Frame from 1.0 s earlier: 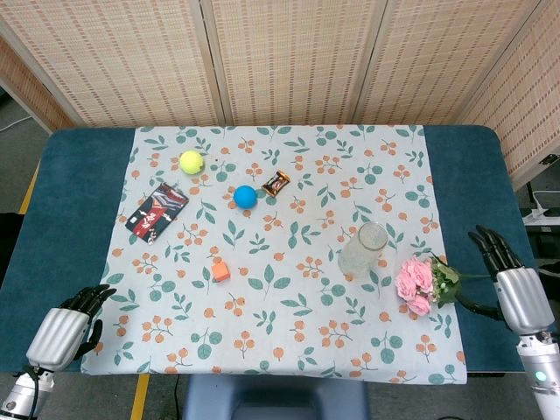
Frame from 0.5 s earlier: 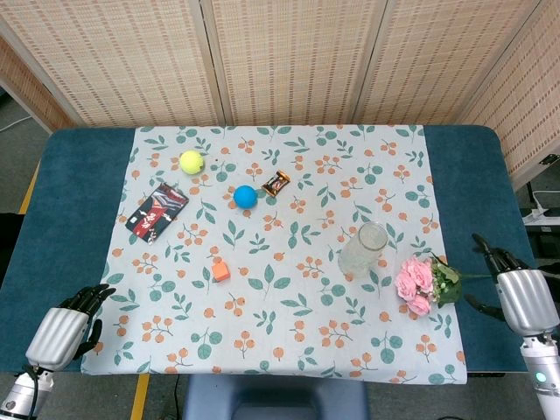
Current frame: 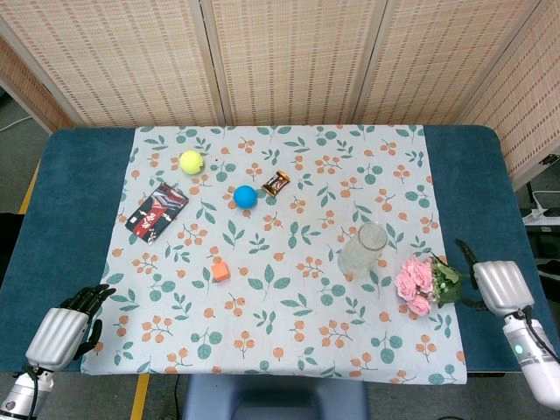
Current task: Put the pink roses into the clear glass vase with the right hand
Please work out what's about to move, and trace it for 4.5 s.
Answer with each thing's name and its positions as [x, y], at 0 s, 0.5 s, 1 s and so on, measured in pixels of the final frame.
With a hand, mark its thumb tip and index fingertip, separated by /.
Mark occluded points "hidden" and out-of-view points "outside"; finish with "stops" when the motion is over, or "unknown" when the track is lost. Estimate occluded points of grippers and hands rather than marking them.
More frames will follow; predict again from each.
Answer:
pink rose bouquet: [431, 283] [430, 283] [428, 284] [428, 287] [424, 293] [407, 299] [382, 274] [383, 255] [389, 246] [398, 248]
right robot hand: [458, 299]/[457, 241] [449, 296]/[440, 244] [439, 291]/[427, 258] [441, 288]/[429, 265] [440, 289]/[426, 265] [421, 283]/[398, 264] [398, 257]/[373, 240] [397, 241]/[375, 222] [402, 237]/[382, 217] [407, 242]/[387, 203]

